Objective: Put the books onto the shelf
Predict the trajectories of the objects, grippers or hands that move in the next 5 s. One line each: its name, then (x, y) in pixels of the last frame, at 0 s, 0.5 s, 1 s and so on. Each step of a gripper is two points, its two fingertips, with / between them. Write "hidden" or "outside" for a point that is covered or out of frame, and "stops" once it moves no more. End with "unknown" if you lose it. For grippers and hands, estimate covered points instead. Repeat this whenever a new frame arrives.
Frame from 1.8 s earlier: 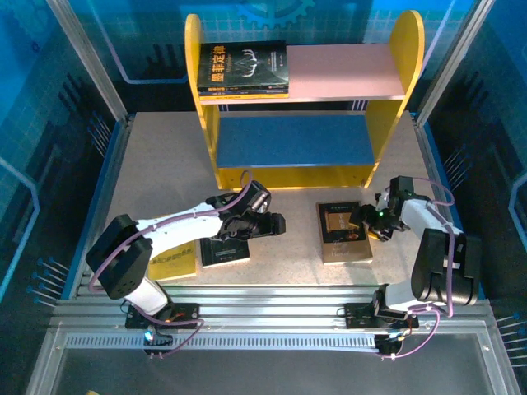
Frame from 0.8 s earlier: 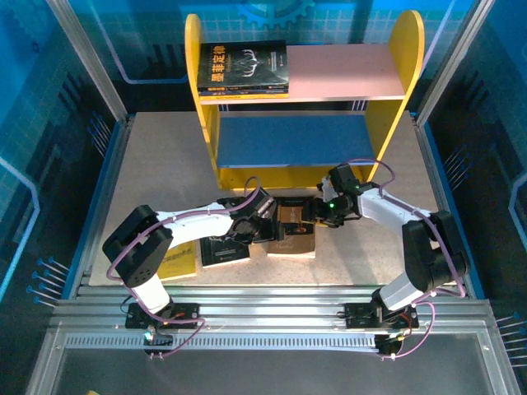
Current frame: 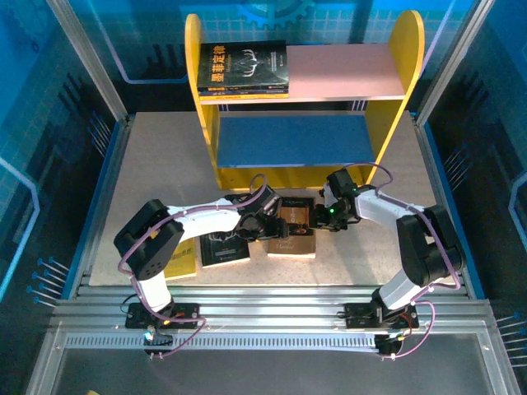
brown book: (291, 226) (287, 226) (283, 224) (282, 222) (282, 221) (282, 216) (282, 197) (281, 169) (285, 151) (290, 144) (288, 145)
robot's left gripper: (264, 237)/(283, 235) (266, 237)/(285, 235) (264, 232)/(282, 230) (267, 227)/(283, 225) (267, 227)/(280, 225) (273, 225)/(276, 225) (274, 209)/(277, 209) (267, 188)/(271, 188) (282, 162)/(285, 161) stops
robot's right gripper: (311, 226)/(319, 227) (308, 230)/(312, 231) (299, 228)/(303, 228) (291, 229)/(299, 230) (288, 228)/(300, 230) (291, 229)/(304, 232) (309, 209)/(321, 213) (312, 193)/(324, 201) (300, 187)/(310, 197) (292, 172)/(300, 184) (298, 168)/(304, 178)

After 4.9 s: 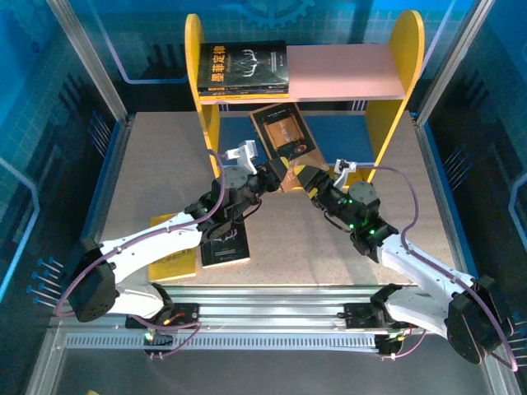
brown book: (289, 145) (286, 144) (287, 146) (291, 156) (291, 148) (282, 143) (268, 144) (255, 142) stops
robot's left gripper: (282, 161)/(285, 160) (280, 158)/(283, 157) (276, 162)/(285, 158) (252, 166)/(263, 160) (222, 172)/(234, 164) (215, 173)/(229, 166) (206, 174)/(220, 168) (200, 175)/(214, 168) (196, 176)/(210, 169) stops
robot's right gripper: (297, 169)/(303, 179) (302, 167)/(305, 172) (307, 168)/(308, 170) (315, 175)/(316, 177) (315, 158)/(316, 159) (307, 145)/(308, 145) (297, 143)/(298, 144) (283, 141)/(284, 142) (280, 140)/(281, 141) (275, 142)/(282, 145) (270, 138)/(280, 141)

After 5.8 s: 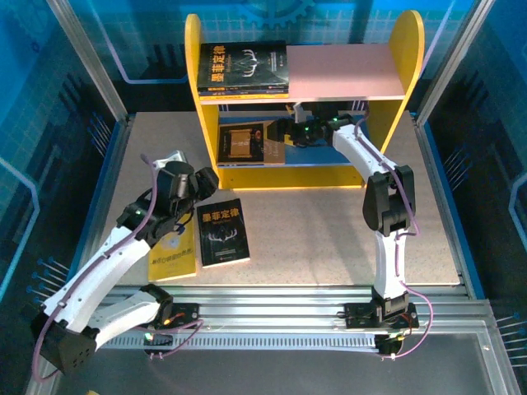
robot's left gripper: (196, 182)/(211, 174) (211, 183)/(227, 175) (226, 177)/(241, 170) (235, 165)/(250, 158) stops
robot's right gripper: (265, 137)/(280, 141) (272, 146)/(288, 149) (269, 150)/(285, 153) stops

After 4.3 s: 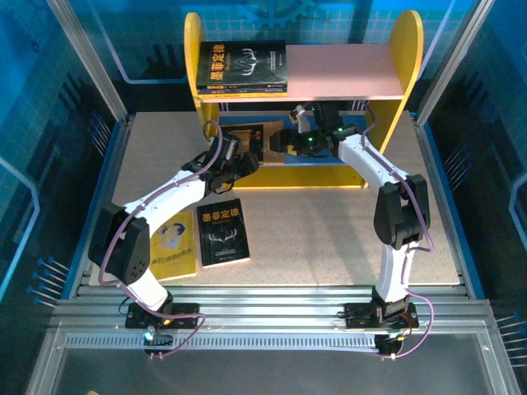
robot's left gripper: (237, 168)/(252, 162) (237, 166)/(252, 160) (237, 166)/(252, 160) (237, 164)/(253, 158) (238, 163)/(253, 157) (234, 168)/(249, 162) (229, 167)/(244, 161) (226, 166)/(242, 160) (228, 164)/(243, 158) (227, 164)/(243, 158) (221, 161)/(237, 155)

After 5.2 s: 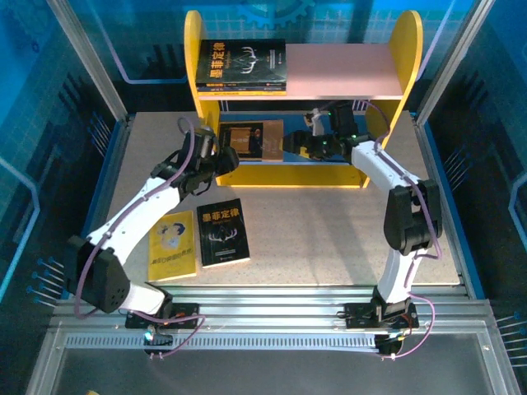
black book with antler cover: (223, 233) (223, 233) (223, 233) (224, 233) (230, 232) (235, 231) (236, 230) stops
robot's left gripper: (215, 163)/(232, 157) (193, 196)/(212, 190) (191, 242)/(209, 234) (196, 247)/(213, 239) (200, 247)/(216, 239) (214, 249)/(231, 244) (214, 245)/(232, 240) (214, 246)/(231, 240) (217, 239)/(234, 233) stops
robot's right gripper: (280, 147)/(295, 152) (281, 185)/(299, 186) (248, 230)/(265, 228) (237, 231)/(249, 228) (239, 235)/(249, 232) (250, 234)/(259, 232) (254, 233)/(262, 231) stops

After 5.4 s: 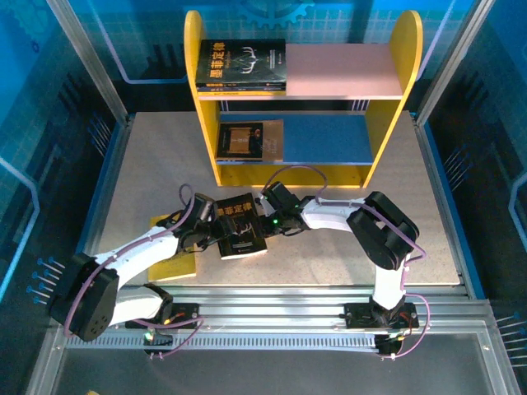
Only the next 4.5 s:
black book with antler cover: (237, 225) (238, 223) (237, 221) (233, 218) (232, 219) (227, 216) (217, 209) (209, 199) (204, 184) (207, 179)
robot's left gripper: (218, 235)/(233, 228) (219, 233)/(233, 226) (224, 232)/(237, 225) (230, 227)/(242, 221) (221, 227)/(235, 221) (224, 225)/(227, 224) (218, 224)/(221, 223) (194, 210)/(197, 207) (199, 196)/(201, 194) (208, 193)/(210, 191)
robot's right gripper: (256, 233)/(262, 231) (257, 231)/(262, 230) (254, 229)/(259, 229) (250, 230)/(253, 230) (251, 232)/(254, 232) (250, 232)/(254, 232) (250, 234)/(260, 234) (245, 214)/(258, 217) (228, 215)/(241, 220) (223, 201)/(235, 211)

